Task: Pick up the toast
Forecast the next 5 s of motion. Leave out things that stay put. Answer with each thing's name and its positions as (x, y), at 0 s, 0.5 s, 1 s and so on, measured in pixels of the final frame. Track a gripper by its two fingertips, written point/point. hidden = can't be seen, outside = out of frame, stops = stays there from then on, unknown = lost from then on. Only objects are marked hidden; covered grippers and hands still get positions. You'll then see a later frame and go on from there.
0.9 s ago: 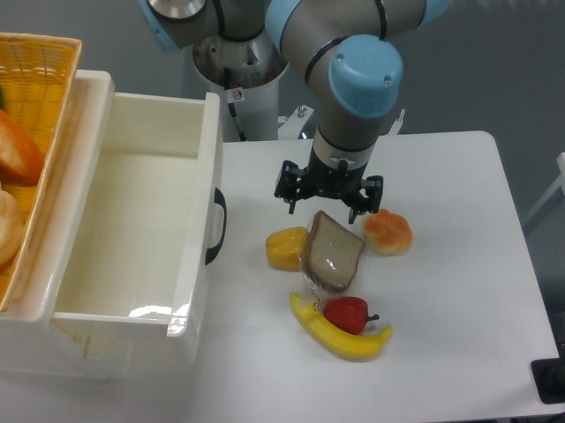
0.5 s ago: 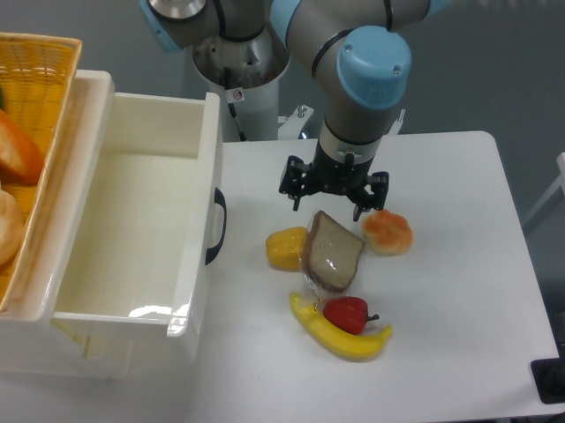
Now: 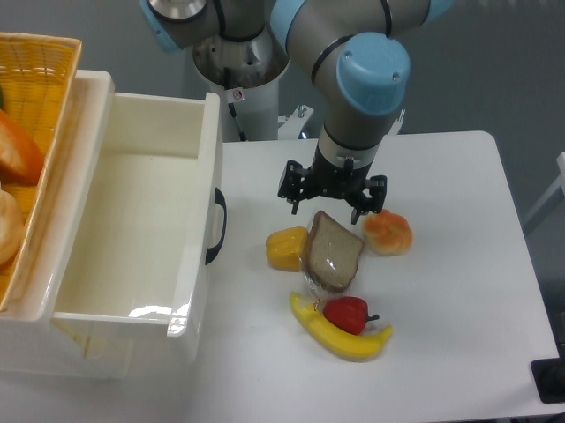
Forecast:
toast slice in plastic wrap: (333, 252) (333, 252) (333, 252) (333, 252) (333, 252) (333, 252) (333, 254) (336, 258) (341, 260) (348, 263) (337, 258)
red bell pepper: (347, 315) (347, 315) (347, 315) (347, 315) (347, 315) (347, 315) (347, 315) (351, 316) (354, 317) (360, 318) (361, 318)
gripper: (351, 218)/(296, 209) (345, 236)/(293, 227) (336, 235)/(288, 226) (329, 237)/(284, 227) (331, 244)/(286, 235) (332, 247)/(287, 238) (334, 256)/(294, 248) (321, 254)/(312, 252) (323, 252)/(323, 252) (335, 253)/(335, 253) (321, 235)/(321, 235)

